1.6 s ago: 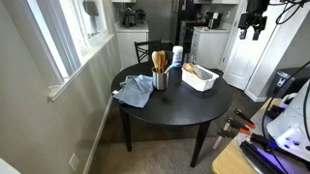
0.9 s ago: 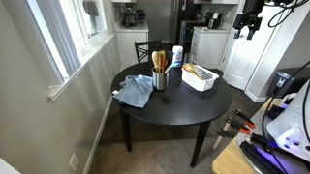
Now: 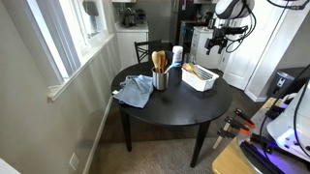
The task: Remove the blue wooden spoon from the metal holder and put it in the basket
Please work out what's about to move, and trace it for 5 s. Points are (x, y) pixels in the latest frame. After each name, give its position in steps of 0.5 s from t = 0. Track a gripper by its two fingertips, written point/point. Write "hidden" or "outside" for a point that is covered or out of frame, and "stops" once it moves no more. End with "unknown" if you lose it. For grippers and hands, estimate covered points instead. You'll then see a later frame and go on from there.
gripper: (219, 54)/(208, 55) (209, 51)/(199, 53) (209, 51)/(199, 53) (202, 56)/(192, 59) (191, 64)/(180, 65) (185, 59)/(174, 57) (182, 59)/(171, 56) (179, 62)/(168, 59) (174, 63)/(164, 59) (175, 61)/(164, 57) (179, 61)/(168, 58)

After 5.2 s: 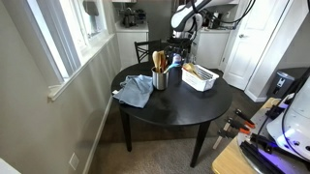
gripper: (181, 63)/(169, 61) (183, 65)/(171, 64) (182, 64)/(171, 62) (182, 65)/(170, 62) (181, 66)/(169, 63) (177, 66)/(165, 64) (177, 68)/(166, 65) (178, 69)/(167, 65) (178, 68)/(167, 65) (175, 69)/(169, 67) (171, 67)/(170, 67)

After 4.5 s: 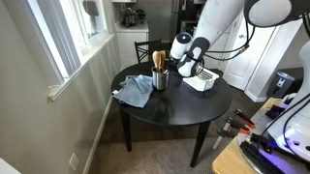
gripper: (174, 69)/(169, 67) (171, 67)/(170, 67) (173, 68)/(169, 67) (178, 66)/(168, 64) (180, 63)/(171, 61) (179, 63)/(175, 62) (178, 64)/(176, 63) (176, 65)/(174, 64) (179, 64)/(171, 63) (181, 64)/(170, 63) (183, 64)/(172, 62)

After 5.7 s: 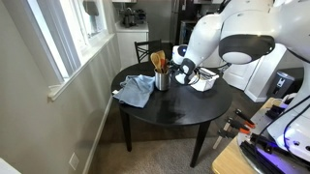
blue spoon with wooden handle: (168, 73) (168, 73) (168, 73) (168, 73) (167, 71) (167, 69) (171, 61) (179, 55) (185, 55) (189, 58) (192, 62)
gripper: (180, 67)/(170, 65) (179, 67)/(169, 66) (175, 67)/(168, 66) (172, 67)/(170, 67) (171, 66)/(169, 66) (170, 61)/(168, 60) (174, 52)/(173, 52) (182, 43)/(180, 43) (188, 42)/(187, 42) (192, 44)/(191, 44) (196, 50)/(194, 51)

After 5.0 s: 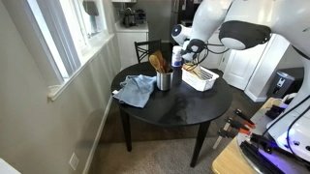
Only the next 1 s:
blue spoon with wooden handle: (192, 62) (193, 66) (195, 71)
gripper: (196, 50)/(194, 51) (196, 53)/(193, 55) (195, 51)/(188, 56)

